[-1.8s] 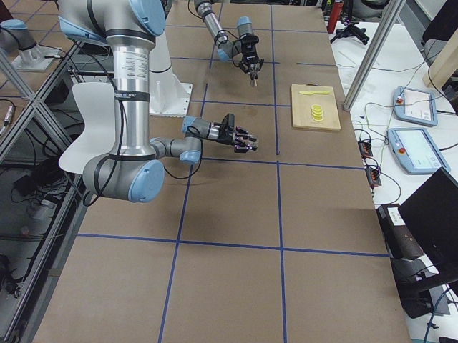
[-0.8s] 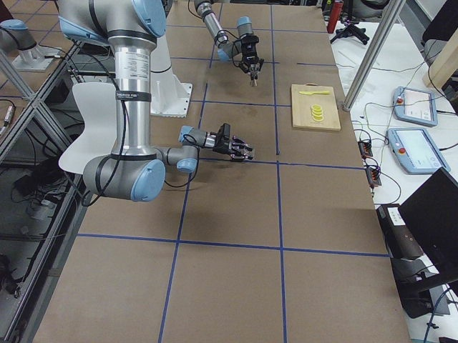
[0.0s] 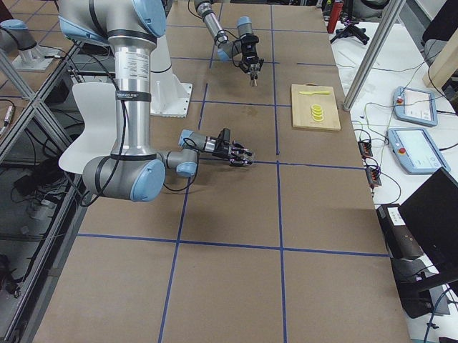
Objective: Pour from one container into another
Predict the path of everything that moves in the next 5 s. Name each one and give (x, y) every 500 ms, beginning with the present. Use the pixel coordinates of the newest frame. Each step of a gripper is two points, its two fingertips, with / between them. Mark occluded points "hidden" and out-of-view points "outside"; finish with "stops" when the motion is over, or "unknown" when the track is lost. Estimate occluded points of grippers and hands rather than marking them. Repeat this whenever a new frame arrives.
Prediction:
robot's right gripper: (252, 156)/(252, 163) (252, 158)/(252, 165) (252, 158)/(252, 166) (252, 157)/(251, 167) (250, 154)/(250, 168) (251, 151)/(250, 166) (251, 149)/(250, 164) (251, 150)/(250, 164) (250, 154)/(250, 168) (251, 142)/(251, 157) (252, 136)/(253, 151)

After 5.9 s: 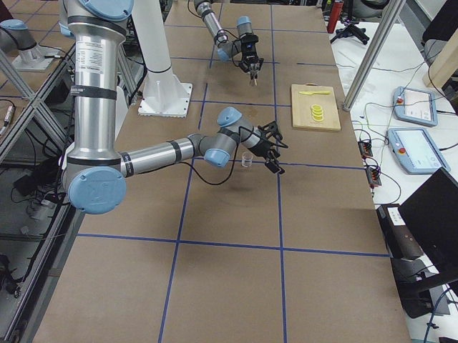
steel jigger: (253, 76) (254, 75) (254, 75) (256, 69) (260, 59) (263, 48) (267, 38) (269, 29) (272, 20) (269, 20) (267, 21)
robot's left gripper: (255, 82)/(251, 82) (255, 82)/(251, 82) (255, 81)/(251, 82) (256, 80)/(252, 80) (260, 73)/(257, 74) (265, 60)/(261, 61) (267, 45)/(264, 46) (274, 29)/(272, 30) (274, 24)/(272, 26) (266, 28)/(265, 30) (266, 28)/(265, 29)
robot's right gripper: (279, 157)/(283, 172) (281, 170)/(290, 188) (271, 180)/(279, 202) (261, 192)/(265, 215) (256, 196)/(260, 219) (253, 198)/(256, 222) (250, 200)/(253, 223) (249, 201)/(252, 224) stops

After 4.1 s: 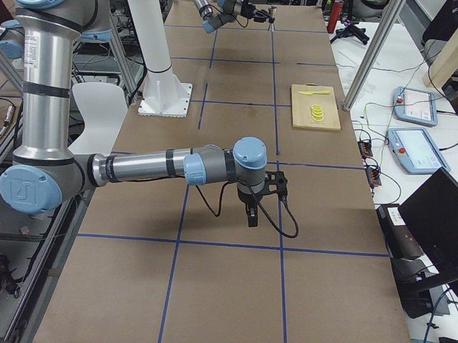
steel jigger: (272, 19) (269, 20) (266, 21) (263, 25) (259, 32) (255, 37) (252, 42) (249, 46) (246, 48) stops
robot's left gripper: (273, 25)/(272, 26) (266, 29)/(265, 30) (266, 28)/(265, 29) (264, 29)/(264, 30) (260, 38)/(259, 39) (257, 42)/(256, 43) (252, 46)/(252, 48) (249, 51)/(248, 52) (246, 53)/(245, 55) stops
robot's right gripper: (249, 200)/(252, 224) (249, 200)/(252, 223) (246, 201)/(249, 224) (245, 201)/(247, 225) (245, 201)/(247, 225) (245, 202)/(247, 226) (245, 202)/(246, 226) (244, 203)/(245, 227) stops

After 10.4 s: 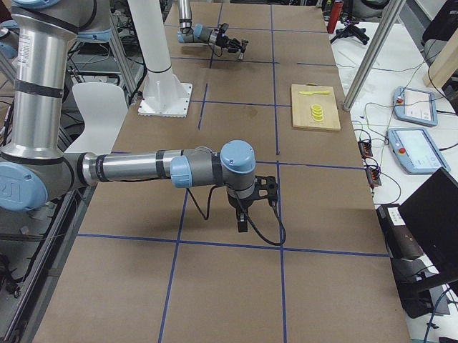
robot's left gripper: (244, 54)/(243, 56) (244, 54)/(243, 56) (244, 53)/(244, 55) (245, 51)/(245, 53) (245, 51)/(245, 53) (245, 52)/(244, 54) (245, 52)/(244, 55) (245, 52)/(244, 55) (245, 50)/(243, 56) (246, 46)/(243, 53) (247, 38)/(244, 44)

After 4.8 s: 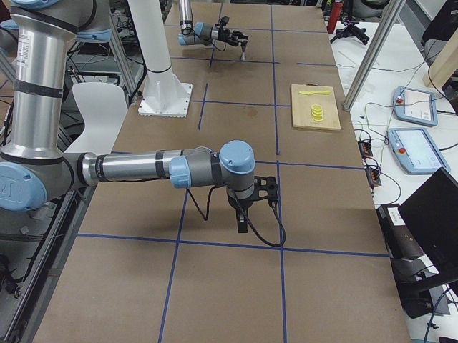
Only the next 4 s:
robot's left gripper: (247, 42)/(244, 49) (249, 32)/(245, 39) (259, 19)/(252, 28) (273, 12)/(265, 23) (278, 3)/(270, 14) outside outside outside/(254, 2) outside
robot's right gripper: (243, 205)/(244, 229) (242, 205)/(244, 229) (243, 205)/(244, 229) (243, 205)/(244, 229) (242, 206)/(243, 230) (242, 209)/(243, 234) (242, 212)/(243, 236) (242, 214)/(242, 239) (241, 215)/(241, 240)

